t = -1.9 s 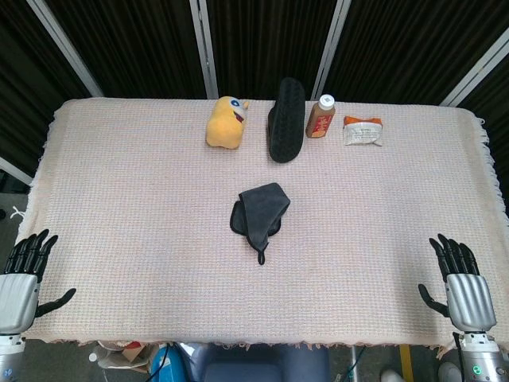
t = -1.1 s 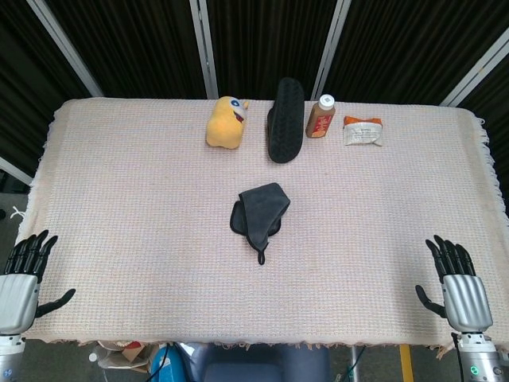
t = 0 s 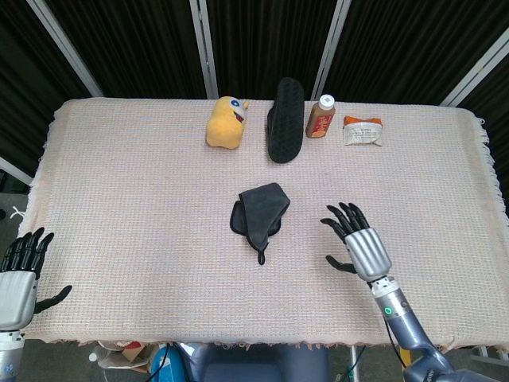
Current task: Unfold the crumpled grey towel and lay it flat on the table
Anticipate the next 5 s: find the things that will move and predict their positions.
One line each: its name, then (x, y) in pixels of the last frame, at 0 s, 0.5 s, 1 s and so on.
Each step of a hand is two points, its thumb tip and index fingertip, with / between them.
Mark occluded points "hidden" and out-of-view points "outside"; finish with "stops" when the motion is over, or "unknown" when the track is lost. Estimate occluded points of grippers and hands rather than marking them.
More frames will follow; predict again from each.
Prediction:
grey towel: (259, 214) (259, 214) (259, 214) (258, 213) (258, 212) (259, 211) (259, 210) (261, 211) (284, 198) (283, 185) (285, 181)
left robot hand: (71, 286)/(53, 233) (67, 285)/(47, 233) (66, 283)/(46, 231) (67, 283)/(47, 231) (68, 284)/(49, 231) (70, 286)/(53, 234) (72, 287)/(54, 235) (74, 288)/(57, 235) (84, 286)/(67, 233) (107, 267)/(93, 213) (140, 245)/(130, 191)
right robot hand: (327, 257)/(321, 220) (286, 254)/(285, 216) (269, 249)/(268, 211) (259, 241)/(259, 201) (263, 234)/(263, 190) (272, 231)/(274, 194) (276, 228)/(270, 202) (282, 218)/(280, 201) (295, 180)/(293, 165) (296, 163)/(295, 143) (293, 154)/(293, 134)

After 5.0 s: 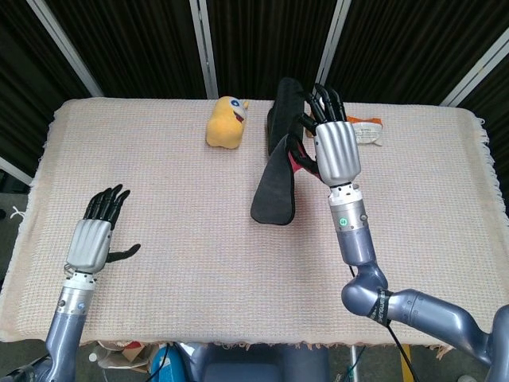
grey towel: (285, 181) (277, 176) (273, 172) (269, 170) (264, 169) (256, 169) (250, 169) stops
left robot hand: (140, 245)/(130, 191) (169, 241)/(163, 188) (191, 237)/(187, 184) (210, 225)/(203, 172) (223, 211)/(213, 158) (235, 213)/(226, 160) (237, 207)/(227, 158) (233, 205)/(225, 154) (218, 204)/(215, 175) (215, 196)/(214, 184) (212, 191)/(210, 182)
right robot hand: (293, 154)/(293, 134) (287, 149)/(287, 130) (281, 142)/(281, 123) (274, 139)/(274, 120) (266, 137)/(266, 118) (252, 138)/(252, 118) (235, 142)/(235, 123) (240, 141)/(239, 121) (247, 143)/(247, 124) (254, 144)/(253, 126) (257, 144)/(256, 127)

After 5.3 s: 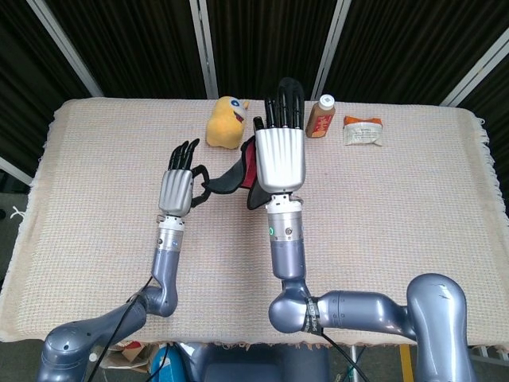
grey towel: (250, 174) (253, 171) (258, 173) (255, 168) (258, 165) (260, 159) (263, 155) (265, 160) (259, 191) (255, 209) (254, 218)
left robot hand: (209, 189)/(207, 181) (206, 178)/(204, 170) (207, 168)/(204, 158) (202, 154)/(200, 144) (204, 150)/(203, 140) (213, 145)/(211, 136) (222, 142)/(220, 133) (227, 147)/(226, 138) (217, 186)/(215, 176) (213, 217)/(212, 207) (207, 237)/(205, 228)
right robot hand: (258, 144)/(258, 127) (277, 147)/(278, 131) (300, 154)/(301, 140) (313, 149)/(316, 138) (319, 145)/(320, 136) (315, 136)/(317, 127) (313, 132)/(315, 123) (311, 139)/(312, 129) (304, 182)/(304, 173) (299, 213)/(300, 202) (300, 231)/(300, 221)

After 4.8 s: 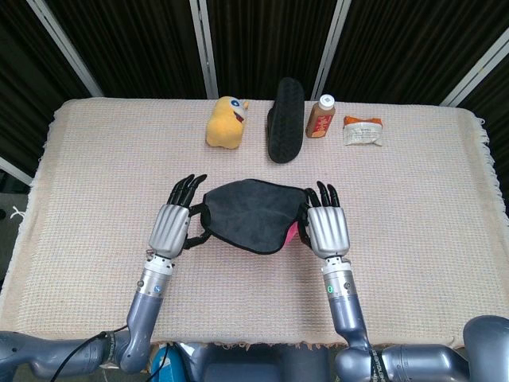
grey towel: (254, 215) (253, 223) (253, 229) (254, 235) (254, 238) (255, 240) (255, 242) stops
left robot hand: (209, 232)/(207, 222) (204, 246)/(202, 236) (204, 255)/(203, 245) (204, 262)/(203, 253) (207, 272)/(206, 262) (212, 279)/(211, 270) (213, 285)/(212, 276) (214, 290)/(214, 281) (215, 293)/(215, 284) (217, 293)/(217, 284) (220, 302)/(227, 271)
right robot hand: (301, 225)/(301, 215) (298, 240)/(299, 229) (299, 249)/(300, 239) (298, 258)/(298, 249) (297, 264)/(297, 254) (298, 269)/(297, 258) (299, 272)/(298, 262) (301, 275)/(301, 264) (302, 277)/(301, 268) (301, 279)/(301, 270) (303, 285)/(298, 255)

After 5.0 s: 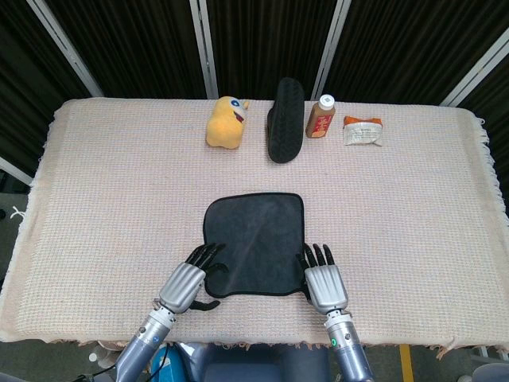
left robot hand: (220, 302)/(227, 271) (200, 294)/(211, 251) (188, 255)/(201, 220) (195, 240)/(210, 207) (202, 231)/(220, 198) (207, 230)/(227, 200) (203, 232)/(224, 201) (201, 234)/(220, 203) (205, 230)/(225, 201) (204, 229)/(223, 203) (204, 231)/(220, 211)
right robot hand: (303, 285)/(298, 255) (302, 287)/(302, 251) (338, 274)/(339, 236) (353, 268)/(356, 229) (359, 264)/(363, 226) (362, 260)/(368, 222) (363, 259)/(370, 221) (362, 259)/(369, 221) stops

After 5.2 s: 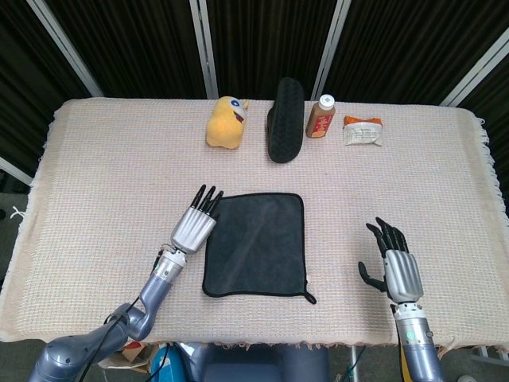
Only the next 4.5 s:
left robot hand: (204, 232)/(219, 214) (204, 230)/(219, 215) (198, 228)/(212, 213) (190, 224)/(203, 207) (195, 231)/(211, 201) (193, 230)/(215, 190) (195, 233)/(214, 208) (191, 232)/(209, 213) (184, 229)/(202, 210) (181, 234)/(201, 208)

